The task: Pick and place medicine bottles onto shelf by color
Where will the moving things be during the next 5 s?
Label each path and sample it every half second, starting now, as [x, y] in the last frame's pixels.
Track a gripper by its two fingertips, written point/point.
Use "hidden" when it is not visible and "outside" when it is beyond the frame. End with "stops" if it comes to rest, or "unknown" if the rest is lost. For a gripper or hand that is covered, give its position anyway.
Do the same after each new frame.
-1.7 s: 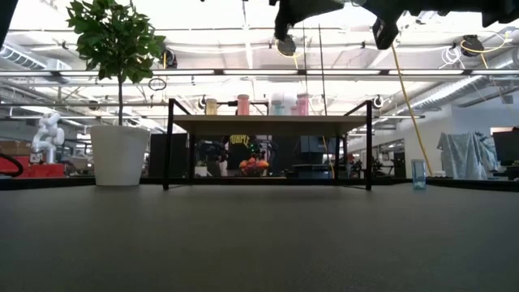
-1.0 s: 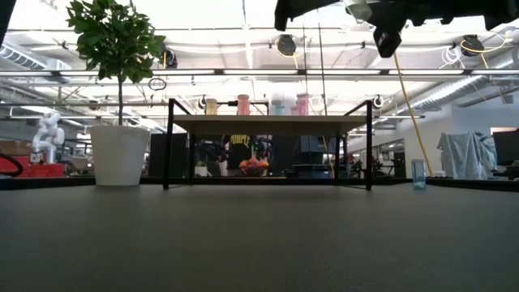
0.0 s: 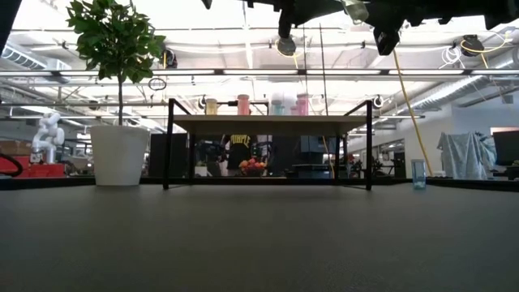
yellow medicine bottle: [354, 8] [353, 10] [347, 8] [307, 10] [234, 45] [207, 95] [204, 105] stops
left gripper: [350, 7]/[353, 0] [348, 5]/[351, 0] [342, 3]/[345, 0] [305, 5]/[308, 2] [234, 36]/[240, 31] [210, 88]/[215, 85] [202, 99]/[212, 96] [199, 85]/[212, 78] [197, 67]/[211, 55] [192, 43]/[208, 25] [208, 52]/[224, 34]
right gripper: [345, 10]/[349, 2] [344, 11]/[348, 3] [343, 19]/[348, 6] [347, 26]/[352, 6] [352, 26]/[357, 4] [352, 30]/[356, 6] [351, 31]/[355, 8] [357, 46]/[359, 25] [365, 64]/[365, 45] [383, 90]/[380, 75] [399, 119]/[406, 113]

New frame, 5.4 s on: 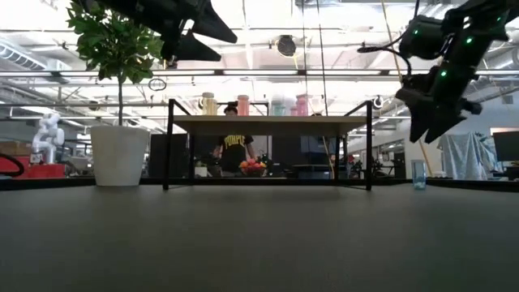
blue medicine bottle: [418, 174] [418, 174] [409, 176] [391, 183] [388, 184] [388, 184] [386, 176] [380, 133] [374, 90] [364, 47] [336, 9]
left gripper: [221, 59]/[237, 41] [218, 53]/[234, 36] [216, 25]/[220, 18] [229, 38]/[245, 21] [231, 44]/[252, 25] [230, 46]/[252, 28] [232, 47]/[252, 30] [243, 41]/[257, 29] [255, 35]/[262, 28] [273, 26]/[274, 24] [315, 5]/[316, 4]
right gripper: [412, 143]/[427, 144] [411, 164]/[424, 164] [413, 164]/[421, 167] [417, 157]/[423, 161] [409, 165]/[416, 169] [399, 177]/[406, 181] [390, 179]/[397, 181] [383, 139]/[390, 135] [377, 100]/[383, 90] [366, 60]/[371, 45] [337, 18]/[337, 9]

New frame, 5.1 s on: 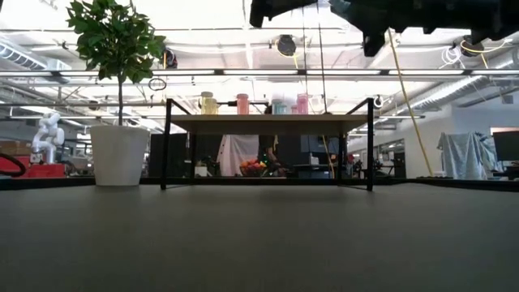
blue medicine bottle: [331, 1] [330, 1] [327, 2] [302, 21] [287, 52] [279, 83] [278, 101] stops
left gripper: [324, 1]/[324, 0] [316, 0]/[321, 0] [319, 0]/[323, 0] [296, 23]/[302, 12] [282, 51]/[290, 42] [276, 78]/[284, 75] [276, 96]/[283, 94] [276, 99]/[283, 97] [275, 102]/[283, 101] [269, 89]/[278, 87] [262, 72]/[272, 69]
right gripper: [331, 10]/[330, 2] [330, 9]/[331, 2] [329, 13]/[328, 4] [332, 50]/[332, 38] [339, 82]/[338, 65] [345, 102]/[342, 82] [346, 105]/[344, 86] [347, 106]/[344, 87] [347, 108]/[345, 89] [344, 97]/[343, 77] [339, 82]/[341, 61]

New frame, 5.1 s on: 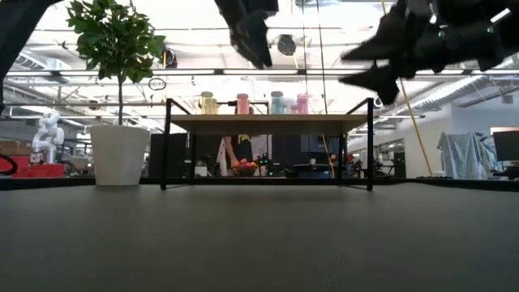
bowl of fruit: [245, 168] [240, 169] [236, 169] [235, 169] [235, 169] [233, 166] [230, 167] [226, 168] [222, 169] [217, 170] [215, 170]
left gripper: [261, 69]/[271, 66] [211, 18]/[221, 10] [170, 17]/[173, 9] [136, 41]/[136, 38] [125, 68]/[125, 65] [125, 71]/[125, 68] stops
right gripper: [338, 79]/[341, 58] [353, 24]/[358, 8] [404, 6]/[403, 2] [409, 20]/[410, 17] [405, 58]/[405, 54] [400, 71]/[400, 68] [397, 78]/[398, 75] stops

